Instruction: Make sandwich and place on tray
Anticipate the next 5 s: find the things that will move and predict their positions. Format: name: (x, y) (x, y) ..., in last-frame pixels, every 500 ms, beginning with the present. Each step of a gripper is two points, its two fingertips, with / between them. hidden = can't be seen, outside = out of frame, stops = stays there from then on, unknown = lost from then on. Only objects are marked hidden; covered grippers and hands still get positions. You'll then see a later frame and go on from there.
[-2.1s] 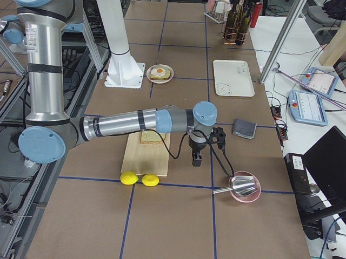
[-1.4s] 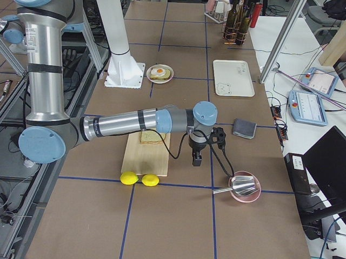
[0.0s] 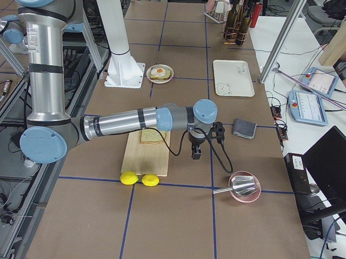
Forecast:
robot's right gripper: (192, 138)/(194, 156) (192, 136)/(194, 153) (191, 135)/(193, 152) (187, 131)/(189, 147) (174, 127)/(175, 143) (164, 130)/(164, 145) (159, 135)/(158, 148) (155, 135)/(153, 147) (153, 137)/(152, 145) (153, 140)/(152, 143) (153, 138)/(153, 140)

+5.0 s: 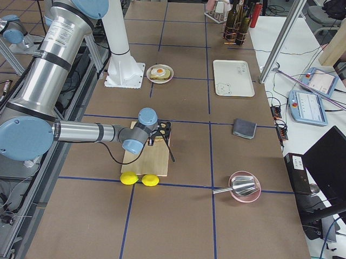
slice of bread: (153, 133) (150, 132) (149, 131) hidden hidden hidden (159, 72) (159, 71) stops
robot's right gripper: (153, 138)/(153, 140) (153, 136)/(152, 137) (154, 128)/(154, 129) (161, 104)/(161, 105) (162, 84)/(162, 85) (159, 74)/(158, 75) (157, 74)/(157, 75) (158, 74)/(157, 75) (158, 74)/(158, 75) (160, 69)/(158, 77) (164, 69)/(161, 81)

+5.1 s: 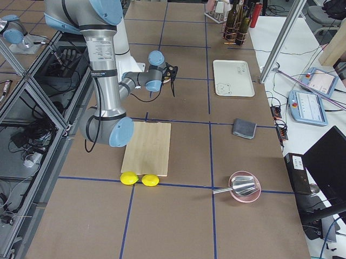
robot's left gripper: outside (192, 15)/(190, 17) (178, 38)/(177, 40) (169, 50)/(169, 51) (165, 58)/(165, 59) (162, 63)/(163, 64) (161, 64)/(161, 65) stops
robot's right gripper: (166, 73)/(162, 85) (175, 85)/(169, 97) (177, 89)/(170, 101) stops

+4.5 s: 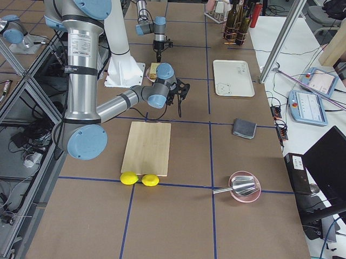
slice of bread: (159, 69) (163, 67) (170, 66) (188, 68) (207, 70) (222, 71) (227, 72) (229, 73) stops
white plate with egg toast: (159, 73) (163, 72) (170, 71) (189, 72) (207, 74) (223, 75) (228, 77) (230, 77) stops
robot's left gripper: (159, 66)/(159, 66) (159, 64)/(159, 64) (166, 64)/(166, 64) (180, 62)/(180, 62) (199, 66)/(199, 66) (213, 70)/(213, 70) (218, 71)/(218, 71) (219, 72)/(219, 72) (220, 70)/(221, 70) (219, 64)/(221, 64) (209, 48)/(213, 48)
robot's right gripper: (178, 91)/(172, 103) (178, 90)/(172, 103) (178, 91)/(172, 103) (178, 91)/(172, 103) (178, 91)/(172, 103) (178, 90)/(172, 103) (178, 90)/(172, 102) (178, 90)/(172, 102) (178, 89)/(172, 102) (178, 89)/(172, 101) (183, 97)/(177, 111)

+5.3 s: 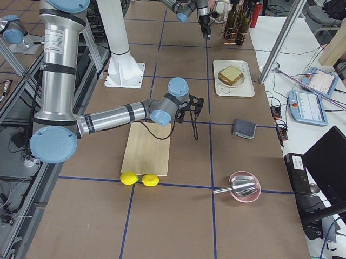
robot's left gripper: (206, 37)/(209, 39) (205, 13)/(204, 17) outside outside outside outside outside outside stops
robot's right gripper: (187, 106)/(182, 121) (191, 126)/(189, 142) (191, 142)/(192, 159) (187, 144)/(189, 162) (184, 143)/(185, 161) (185, 140)/(186, 158) (184, 142)/(186, 160) (183, 147)/(185, 165) stops

